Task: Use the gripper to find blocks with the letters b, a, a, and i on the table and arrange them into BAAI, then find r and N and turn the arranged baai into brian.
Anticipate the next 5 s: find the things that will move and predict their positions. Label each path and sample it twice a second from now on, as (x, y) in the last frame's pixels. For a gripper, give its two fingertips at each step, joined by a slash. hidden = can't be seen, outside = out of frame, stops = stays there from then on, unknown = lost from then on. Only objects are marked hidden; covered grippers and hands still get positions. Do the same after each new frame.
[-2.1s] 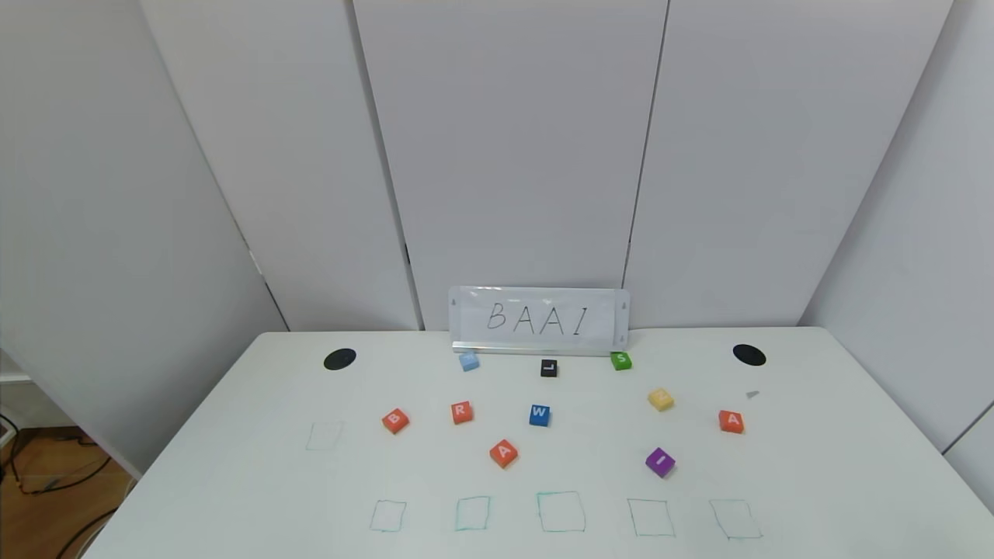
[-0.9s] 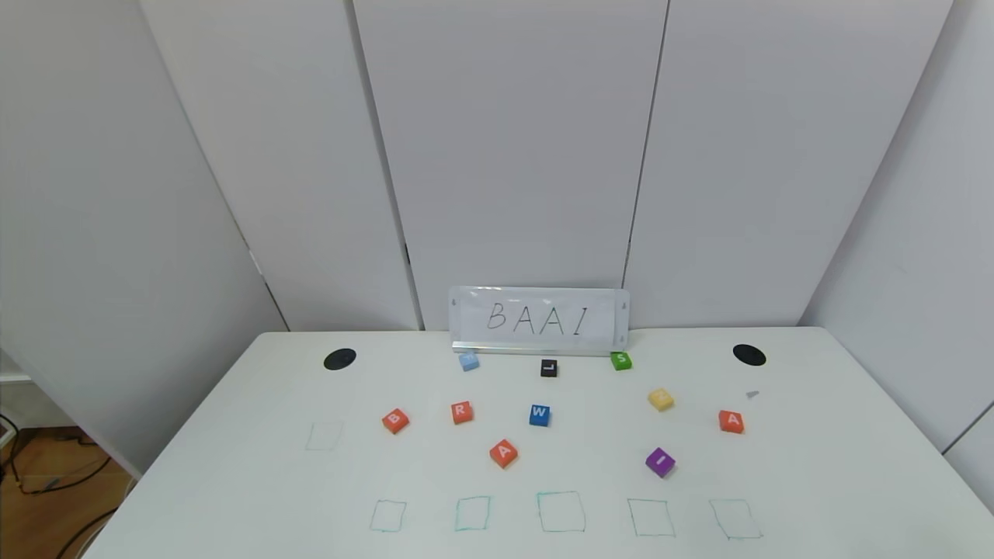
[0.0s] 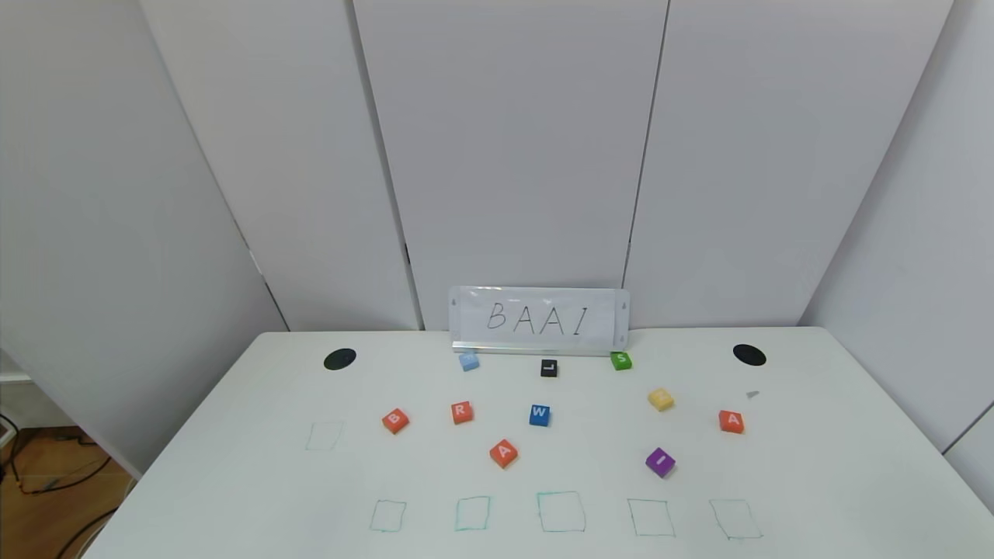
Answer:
robot's left gripper: outside (3, 425)/(125, 439) (122, 352)/(231, 354) (179, 374)/(276, 359) (223, 385)/(317, 349) (310, 390)/(388, 347) (340, 425)/(406, 384) (350, 438)/(411, 396) (354, 445)/(412, 404) stops
robot's right gripper: outside outside (906, 375)/outside (840, 360)/(933, 347) (798, 369)/(886, 356) (796, 372)/(883, 357) (792, 379)/(879, 361) stops

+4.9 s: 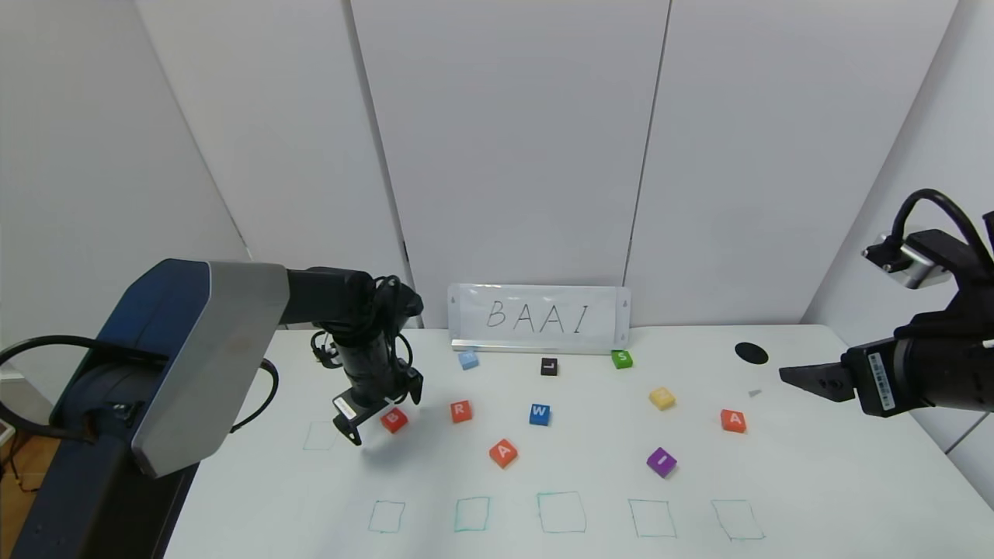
red B block: (395, 421) (395, 421) (395, 421) (389, 423) (385, 427) (374, 441) (368, 461) (373, 478) (377, 495) (381, 507) (383, 508)
robot's left gripper: (358, 443)/(413, 403) (357, 446)/(411, 406) (371, 439)/(402, 416) (379, 433)/(394, 422) (378, 436)/(393, 425) (364, 447)/(382, 438) (357, 474)/(378, 469) (366, 501)/(387, 499) (367, 512)/(387, 511) stops

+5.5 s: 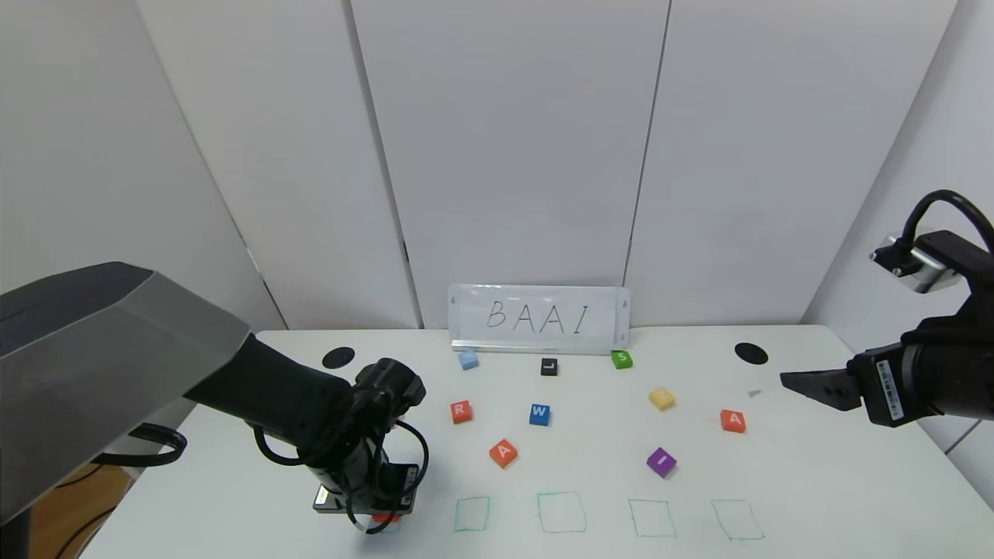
robot's left gripper: (374, 517)/(395, 516) (361, 518)/(407, 518) (354, 502)/(419, 501) (352, 493)/(429, 478) (380, 477)/(458, 445) (426, 475)/(494, 427) (451, 472)/(509, 423) (458, 480)/(511, 431) (462, 486)/(513, 439) (461, 487)/(512, 441) (457, 496)/(509, 449)
robot's right gripper: (793, 386)/(880, 363) (793, 386)/(879, 364) (793, 387)/(879, 364) (789, 393)/(874, 368) (790, 392)/(876, 367) (785, 398)/(869, 372) (784, 400)/(868, 373) (783, 401)/(867, 374) (780, 406)/(863, 377) (778, 409)/(860, 379) (778, 416)/(863, 384)

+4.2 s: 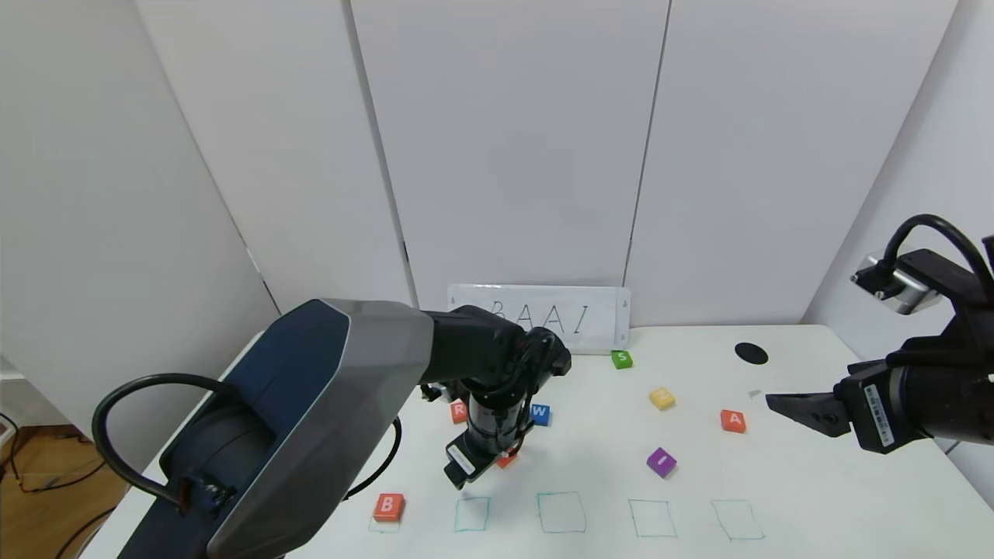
red A block: (503, 453) (503, 453) (499, 458) (494, 463) (489, 467) (483, 462) (478, 471) (474, 489) (471, 502) stops
robot's left gripper: (462, 487)/(513, 440) (461, 489)/(512, 443) (457, 496)/(509, 450) (472, 481)/(500, 457) (480, 474)/(494, 463) (477, 466)/(492, 456) (469, 476)/(489, 470) (460, 494)/(480, 493) (457, 506)/(477, 506) stops

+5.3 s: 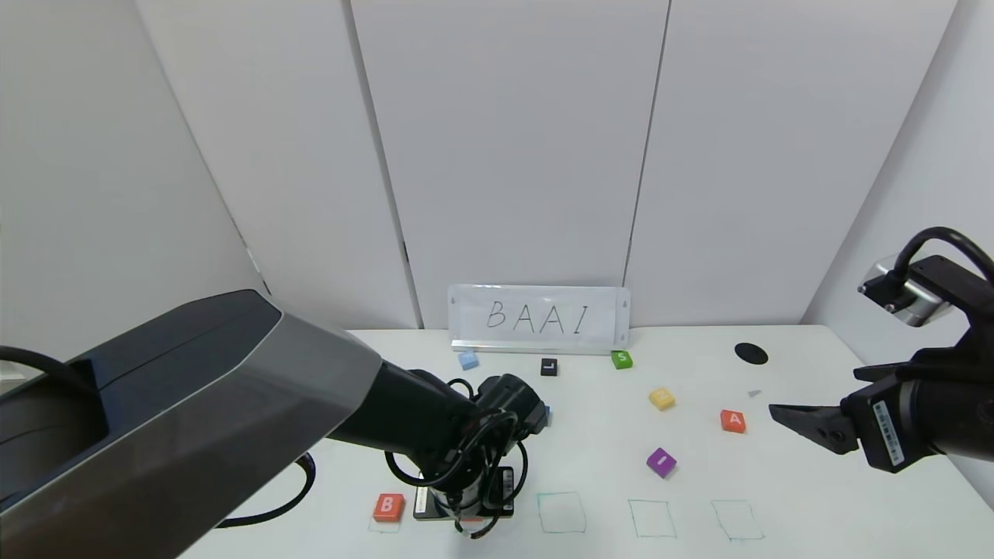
robot's left gripper: (460, 512)/(480, 511) (461, 515)/(480, 514) (449, 515)/(493, 512) (438, 496)/(503, 491) (428, 469)/(507, 462) (335, 420)/(415, 429) (267, 395)/(348, 409) (250, 394)/(330, 413) stops
robot's right gripper: (782, 419)/(867, 384) (784, 419)/(869, 383) (785, 418)/(871, 383) (785, 418)/(871, 383) (787, 411)/(875, 381) (802, 407)/(894, 394) (761, 399)/(848, 401) (749, 412)/(828, 417) (737, 420)/(813, 425) (735, 420)/(810, 425) (732, 421)/(805, 427)

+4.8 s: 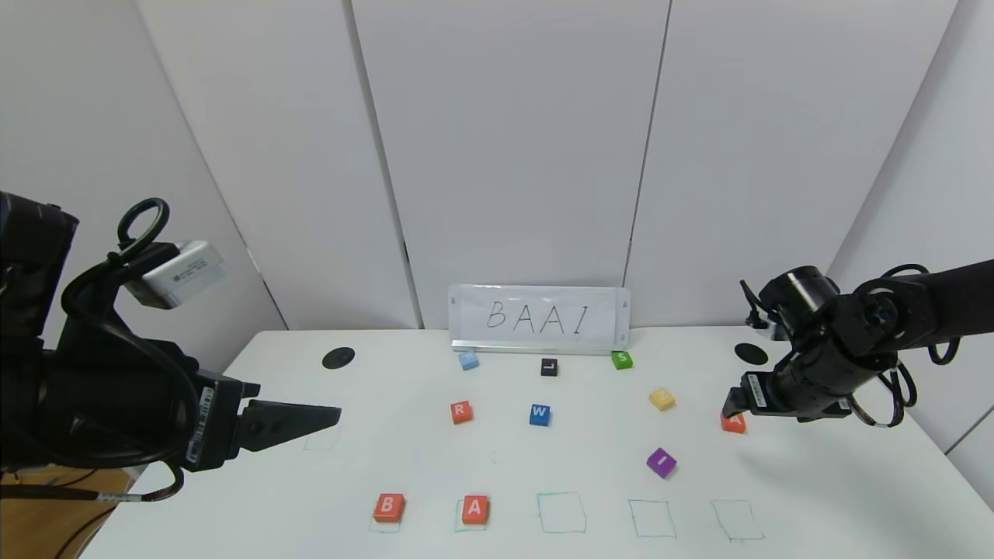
red A block: (731, 421) (731, 421) (731, 421) (731, 421) (731, 421) (731, 421) (732, 419) (729, 423) (686, 430) (633, 440) hidden
robot's right gripper: (732, 421)/(806, 426) (721, 418)/(792, 424) (713, 416)/(780, 422) (708, 417)/(771, 424) (705, 416)/(767, 426) (715, 423)/(754, 429) (728, 423)/(746, 426) (727, 424)/(745, 427) (683, 431)/(703, 433) (625, 443)/(646, 444) (593, 470)/(615, 469)

